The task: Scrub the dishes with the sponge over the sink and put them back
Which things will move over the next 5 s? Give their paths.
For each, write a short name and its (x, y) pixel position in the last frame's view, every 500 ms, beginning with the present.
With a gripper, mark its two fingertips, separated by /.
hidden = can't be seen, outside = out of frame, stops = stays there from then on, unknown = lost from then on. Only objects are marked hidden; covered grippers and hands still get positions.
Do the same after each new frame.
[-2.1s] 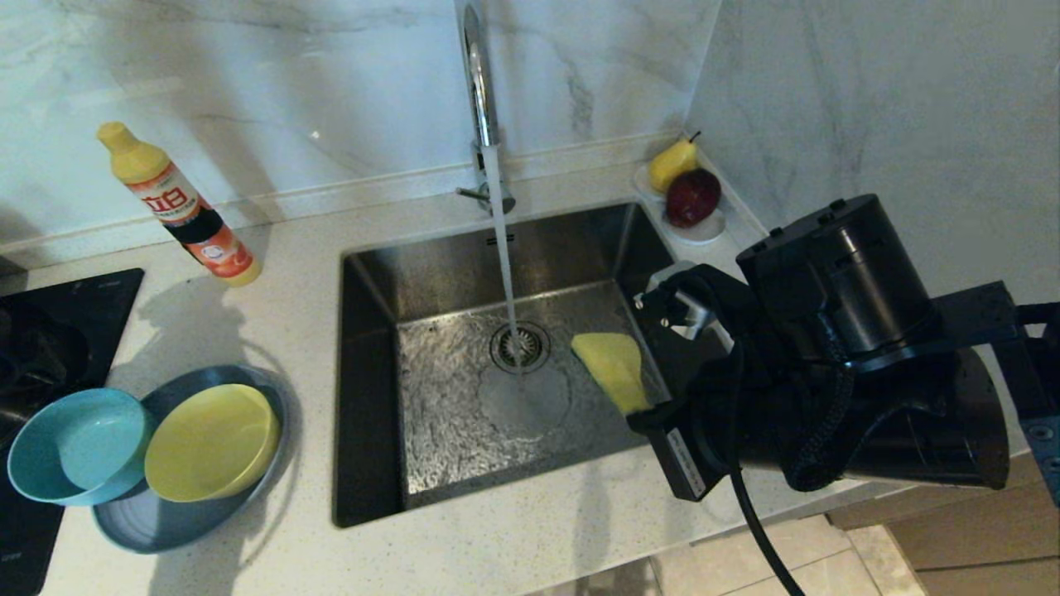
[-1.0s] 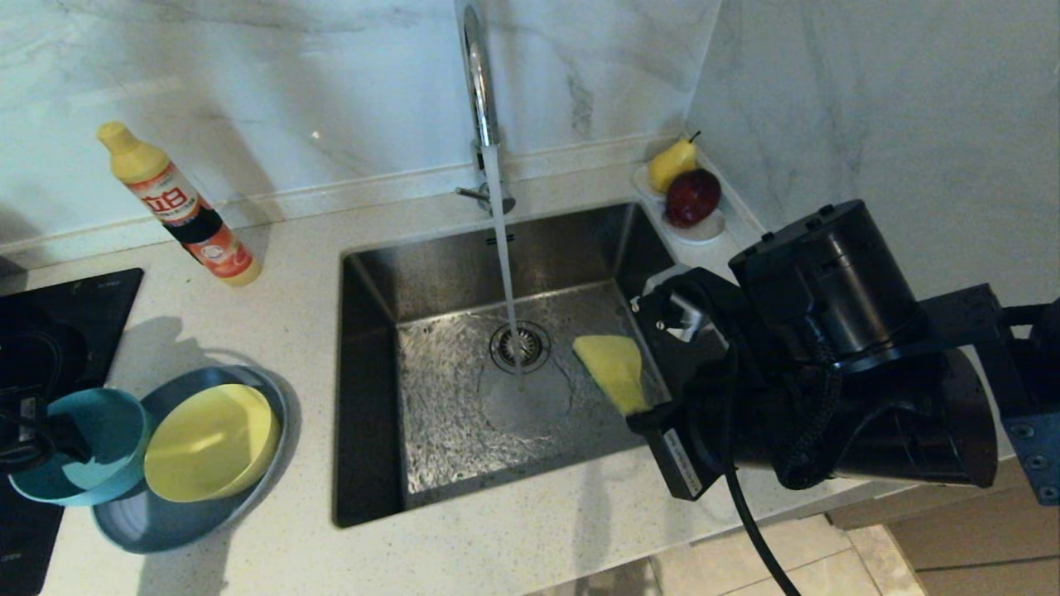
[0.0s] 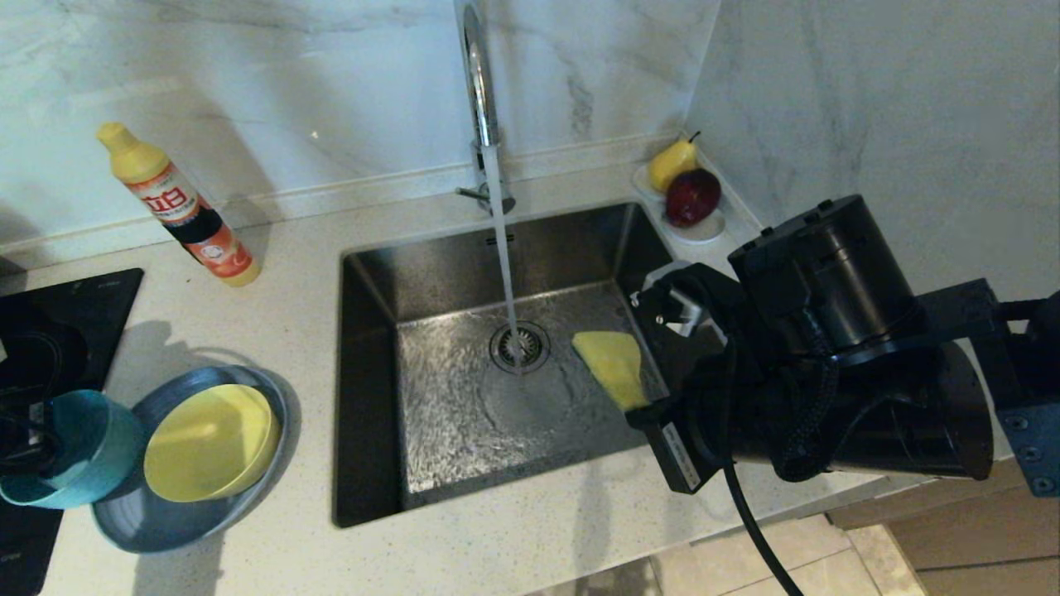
teal bowl: (68, 449) (64, 441) (48, 397) (14, 334) (103, 271) (245, 273) (394, 284) (482, 289) (499, 288) (502, 298) (505, 305)
yellow bowl: (212, 444) (110, 352) (151, 324) (166, 315) stops
blue plate: (189, 459) (127, 438) (162, 454) stops
yellow and green sponge: (613, 366) (611, 366) (611, 371) (610, 374) (620, 365) (637, 351) (655, 336) (668, 324) (677, 316) (686, 311) (687, 313)
robot's left gripper: (13, 479)/(37, 473) (21, 464)/(23, 464) outside outside (42, 300)/(43, 300) (261, 289)/(262, 288) (405, 298)/(406, 297) (446, 305)/(447, 304) (462, 304)/(463, 303) (464, 313)/(465, 313) (466, 319)/(467, 319)
robot's right gripper: (623, 426)/(625, 425) (622, 426)/(624, 425) (620, 430)/(621, 429) (620, 432)/(621, 431) (626, 424)/(627, 423) (649, 405)/(650, 404) (661, 386)/(663, 385) (672, 375)/(674, 375) (683, 370)/(685, 369) (690, 364)/(692, 363) (693, 366)/(694, 366)

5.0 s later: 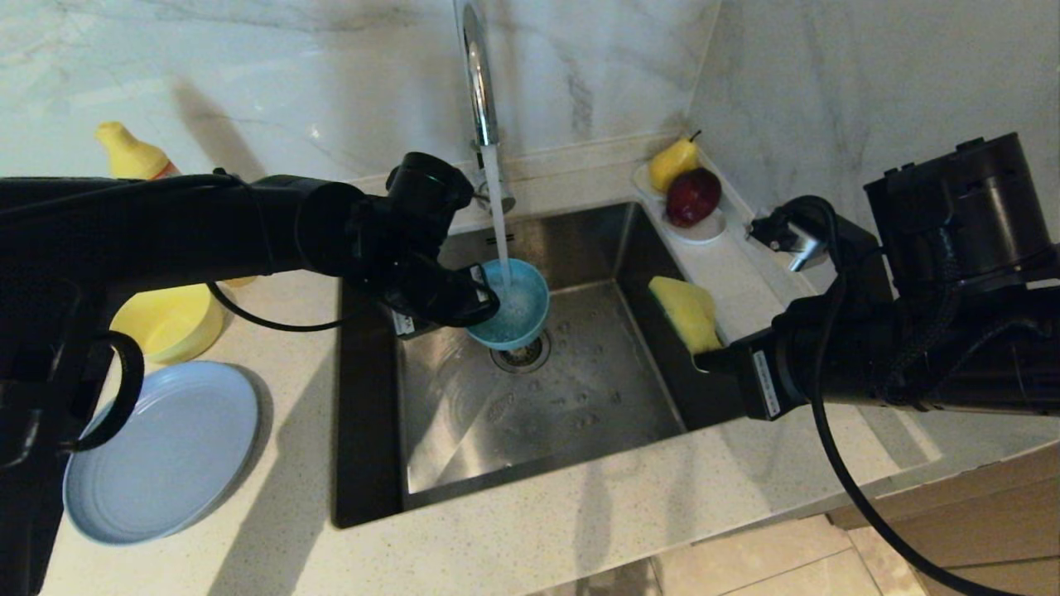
teal bowl: (505, 305) (475, 277) (426, 204) (406, 167) (406, 161) (390, 161) (386, 177) (397, 256) (414, 343) (445, 324) (477, 306)
yellow and green sponge: (687, 313) (686, 313) (686, 315) (681, 320) (677, 323) (675, 324) (671, 321) (655, 316) (644, 281) (613, 284) (581, 287)
robot's left gripper: (466, 319)/(467, 319) (430, 296)/(431, 296) (380, 221)/(381, 221) (359, 169)/(360, 168) (361, 157)/(363, 157) (341, 150)/(342, 150) (341, 171)/(342, 171) (354, 244)/(356, 244) (376, 328)/(377, 328) (425, 310)/(426, 310) (434, 290)/(435, 290)
robot's right gripper: (693, 366)/(694, 366) (692, 366)/(693, 365) (691, 368)/(693, 368) (686, 373)/(688, 372) (682, 374)/(683, 373) (679, 375)/(681, 375) (677, 372)/(678, 372) (660, 368)/(661, 368) (660, 343)/(661, 343) (657, 363)/(658, 363) (598, 353)/(599, 354)

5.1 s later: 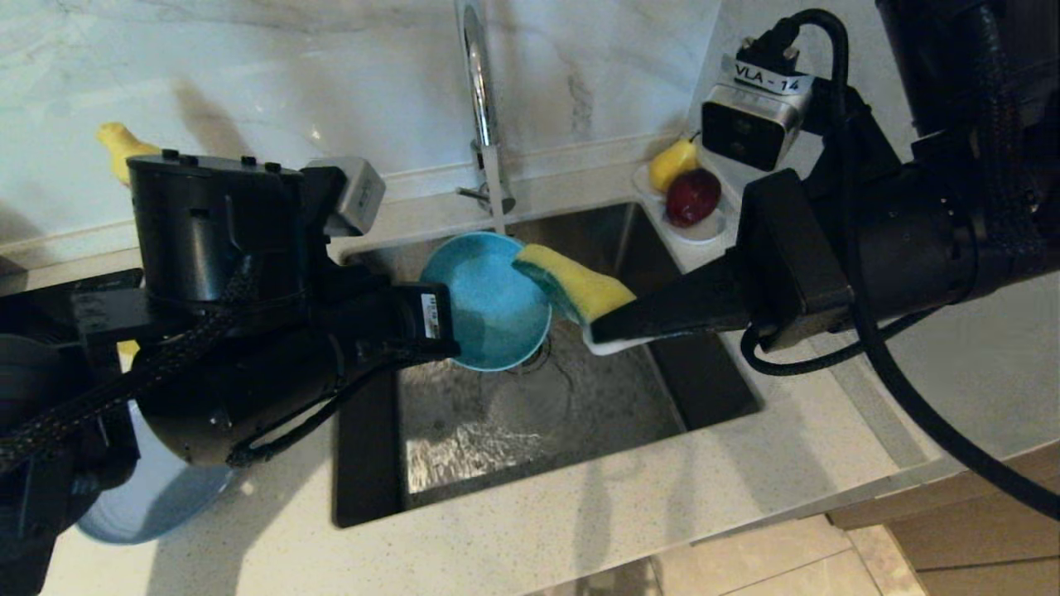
teal bowl: (485, 301) (510, 306) (507, 310) (513, 325) (518, 338) (514, 336) (511, 335) (509, 329) (512, 313) (513, 307) (510, 315)
yellow and green sponge: (573, 288) (535, 305) (535, 318) (528, 325) (522, 331) (528, 330) (533, 329) (537, 327) (537, 326) (515, 335) (508, 328)
robot's left gripper: (438, 293)/(439, 293) (460, 294)/(462, 294) (455, 298)/(456, 298) (455, 304)/(456, 304) (468, 329)/(469, 329) (468, 336)/(469, 336) (457, 326)/(458, 326) (457, 316)/(458, 316) (460, 300)/(462, 300) (461, 292)/(462, 292) (458, 302)/(459, 302)
robot's right gripper: (584, 346)/(585, 346) (540, 363)/(541, 363) (537, 367)/(539, 367) (521, 360)/(522, 361) (513, 343)/(514, 344) (524, 301)/(525, 301) (566, 302)/(567, 303) (580, 314)/(581, 315) (544, 345)/(546, 346) (515, 370)/(517, 370) (506, 341)/(508, 341)

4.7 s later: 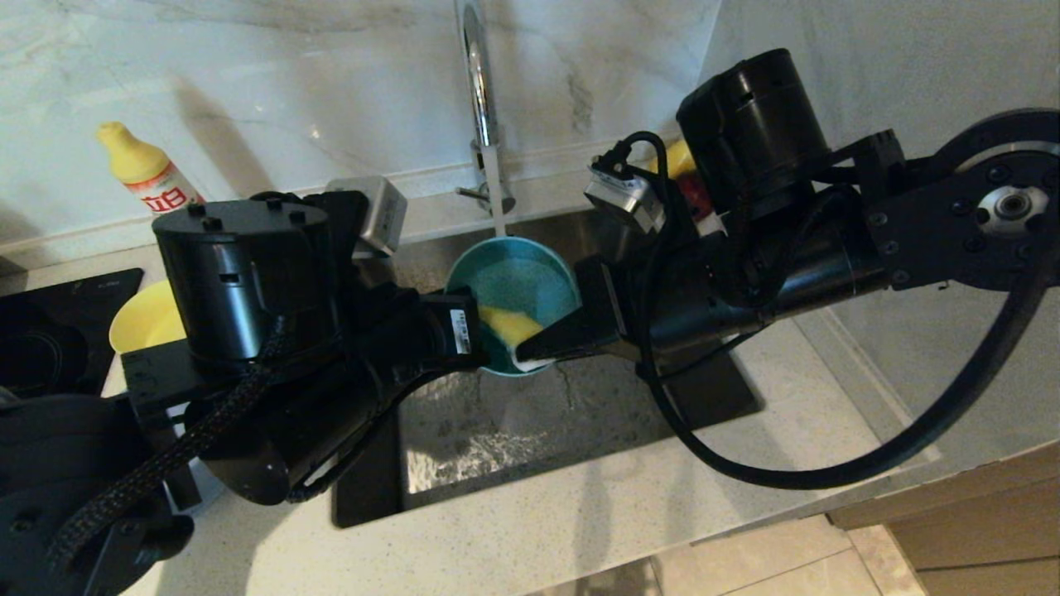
teal bowl: (513, 306) (506, 321) (502, 321) (481, 316) (478, 286) (476, 269) (481, 280) (484, 296) (482, 300) (468, 287) (479, 328)
yellow and green sponge: (508, 334) (507, 322) (512, 308) (524, 305) (519, 291) (508, 283) (501, 288) (498, 295) (503, 303) (572, 307) (639, 243)
robot's left gripper: (461, 294)/(463, 294) (455, 306)/(457, 306) (447, 308)/(448, 308) (427, 303)/(429, 303) (428, 278)/(429, 278) (423, 247)/(425, 247) (430, 258)/(432, 258) (429, 276)/(430, 277) (427, 276)/(429, 276) (413, 267)/(414, 267) (428, 313)/(429, 313)
robot's right gripper: (506, 363)/(508, 363) (520, 329)/(522, 329) (542, 305)/(544, 306) (566, 297)/(567, 298) (551, 312)/(552, 313) (523, 300)/(524, 301) (512, 313)/(514, 313) (516, 287)/(518, 287) (533, 289)/(535, 290) (586, 315)/(587, 315) (673, 246)/(674, 247)

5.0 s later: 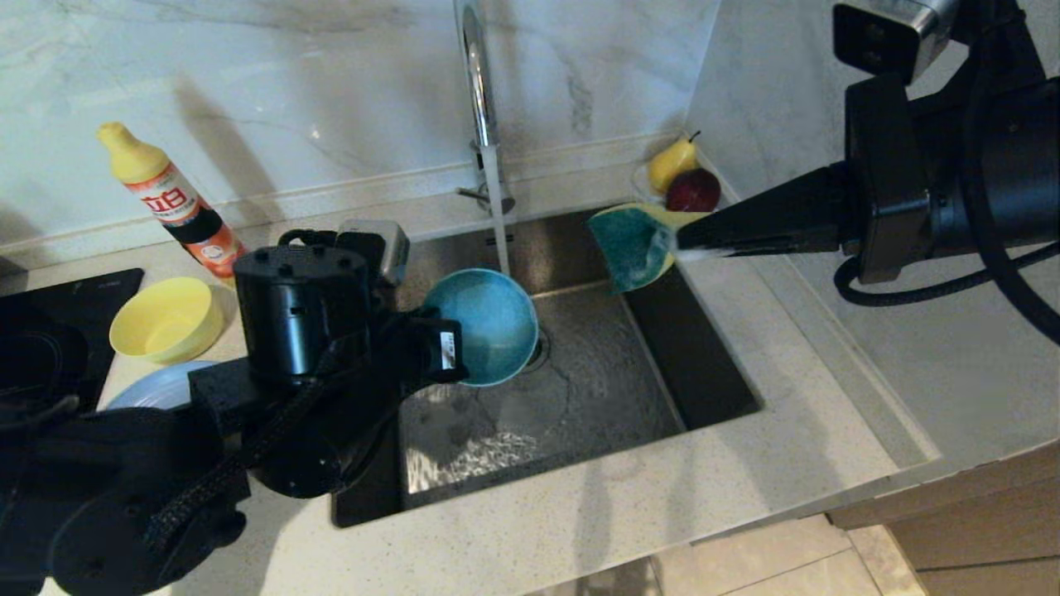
teal bowl: (479, 328) (471, 324) (479, 321) (487, 318) (483, 319) (473, 324) (475, 326) (488, 326) (495, 336) stops
yellow and green sponge: (639, 243) (666, 265) (667, 275) (670, 286) stops
robot's left gripper: (428, 313)/(429, 313) (429, 332)/(430, 331) (437, 335)/(438, 334) (451, 333)/(452, 333) (450, 330)/(451, 329) (436, 338)/(437, 338) (440, 341)/(441, 340) (452, 341)/(453, 341) (458, 350)/(459, 349) stops
robot's right gripper: (673, 246)/(674, 247) (700, 267)/(701, 268) (698, 281)/(699, 282) (702, 293)/(703, 294) (703, 293)/(704, 294) (700, 291)/(701, 291) (703, 295)/(704, 295) (704, 300)/(705, 301) (699, 296)/(700, 297) (701, 300)/(702, 301) (699, 292)/(700, 293)

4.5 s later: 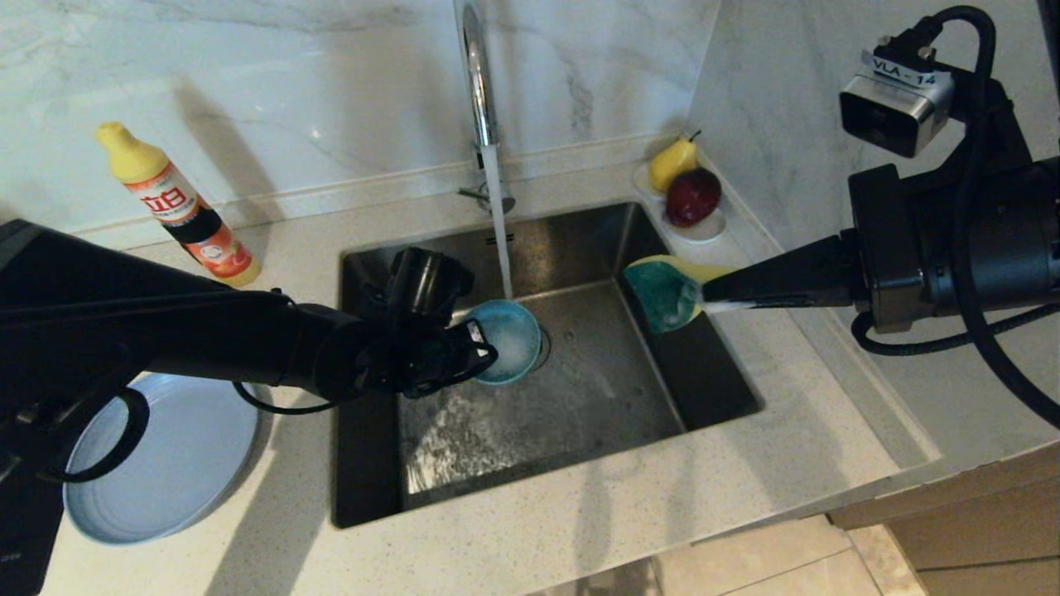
teal bowl: (499, 343) (499, 344) (499, 344) (494, 346) (489, 340) (486, 333) (470, 324) (439, 308) (405, 287) (392, 268) (402, 283)
robot's left gripper: (461, 356)/(462, 356) (458, 356)/(459, 355) (461, 356)/(462, 356) (457, 360)/(458, 360) (454, 359)/(455, 359) (450, 347)/(450, 346) (436, 352)/(436, 352) (397, 308)/(397, 308) (361, 287)/(362, 287) (341, 255)/(343, 254) (362, 279)/(363, 279)
robot's right gripper: (701, 300)/(702, 301) (699, 292)/(700, 293) (701, 292)/(703, 293) (701, 298)/(702, 299) (702, 306)/(703, 306) (702, 310)/(703, 311) (705, 311)/(706, 311) (705, 309)/(706, 310) (702, 314)/(703, 314) (700, 318)/(701, 318) (694, 321)/(695, 322)

